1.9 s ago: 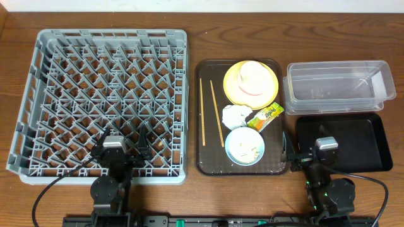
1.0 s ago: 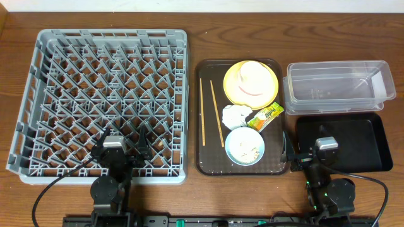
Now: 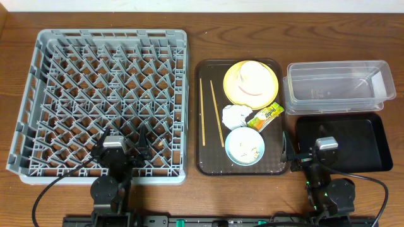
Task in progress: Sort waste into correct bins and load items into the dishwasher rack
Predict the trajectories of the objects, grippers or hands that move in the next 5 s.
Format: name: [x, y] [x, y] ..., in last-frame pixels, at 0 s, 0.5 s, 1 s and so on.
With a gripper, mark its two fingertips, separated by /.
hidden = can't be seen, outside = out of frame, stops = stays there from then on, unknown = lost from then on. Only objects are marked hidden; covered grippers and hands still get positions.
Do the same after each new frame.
robot's left gripper: [111, 129]/[143, 128] [111, 129]/[143, 128] [123, 130]/[152, 130] [132, 124]/[161, 122] [173, 113]/[188, 107] [207, 123]/[209, 123] [213, 120]/[224, 121] [219, 115]/[233, 117] [219, 110]/[230, 111] [220, 109]/[225, 110] [216, 108]/[222, 108]

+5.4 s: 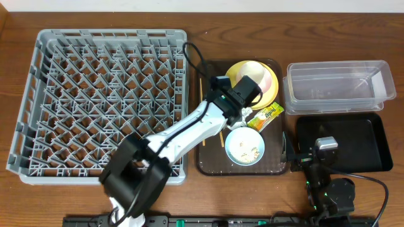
wooden chopstick: [217, 113] [217, 113] [217, 113] [214, 107] [184, 88] [171, 85] [171, 90] [172, 92] [173, 93] [174, 97] [174, 102]
robot's left gripper: [218, 111]/[223, 110] [215, 116]/[220, 116] [216, 117]/[218, 116] [214, 109]/[215, 109] [183, 88]/[184, 88] [169, 87]/[170, 87] [172, 95]/[173, 95] [172, 95]/[173, 95] [174, 95]/[175, 95] [172, 97]/[178, 97] [169, 93]/[178, 93]

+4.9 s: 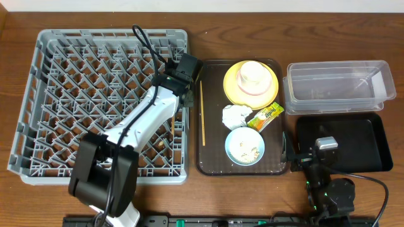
wooden chopstick: [202, 112] [202, 112] [202, 112] [202, 112] [202, 112] [202, 112] [202, 112] [205, 113] [209, 113] [211, 113] [215, 107]
robot's left gripper: [168, 95]/[177, 95] [180, 92]/[191, 91] [204, 110]/[207, 110] [210, 110]/[220, 111] [206, 102]/[216, 103] [204, 105]/[214, 106] [201, 108]/[211, 108] [201, 110]/[211, 110] [209, 112]/[215, 112] [211, 113]/[212, 113] [215, 109]/[216, 109]

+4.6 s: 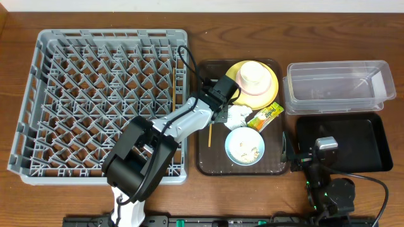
wooden chopstick: [211, 113] [217, 106] [195, 95] [172, 86] [175, 89] [178, 98] [175, 104] stops
robot's left gripper: [211, 113]/[212, 113] [217, 102]/[217, 102] [193, 92]/[194, 92] [168, 87]/[169, 87] [171, 90]/[172, 90] [178, 95]/[179, 95] [179, 95]/[185, 95] [179, 94]/[187, 94] [180, 117]/[200, 117] [174, 130]/[202, 130] [163, 129]/[191, 126]

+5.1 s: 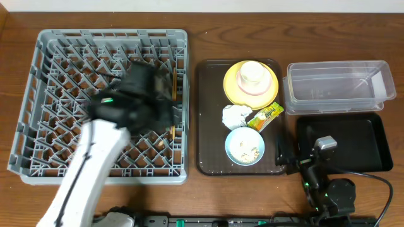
robot's left gripper: [149, 122]/[177, 115] [89, 121]/[116, 99] stops
robot's right gripper: [277, 136]/[306, 128] [271, 132]/[299, 122] [227, 121]/[253, 112] [217, 112]/[224, 111] [227, 115]/[238, 114] [229, 115]/[243, 114] [229, 114]/[245, 112] [223, 157]/[239, 152] [228, 158]/[235, 157] stops

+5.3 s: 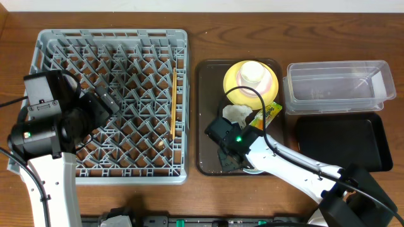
light blue bowl: [252, 154] [270, 146] [318, 131] [346, 124] [345, 133] [354, 133] [363, 132] [364, 131] [345, 131] [294, 131] [244, 132]
rice and food scraps: hidden [271, 149] [319, 134] [348, 128] [344, 142] [344, 153] [346, 158] [347, 157] stops
robot's right gripper: [235, 161]/[235, 161] [250, 151]/[250, 151] [300, 124]/[300, 124] [337, 112]/[337, 112] [340, 125]/[340, 125] [362, 135]/[362, 135] [369, 131]/[369, 131] [369, 131]/[369, 131] [372, 130]/[372, 130] [329, 84]/[329, 84] [210, 136]/[210, 136]

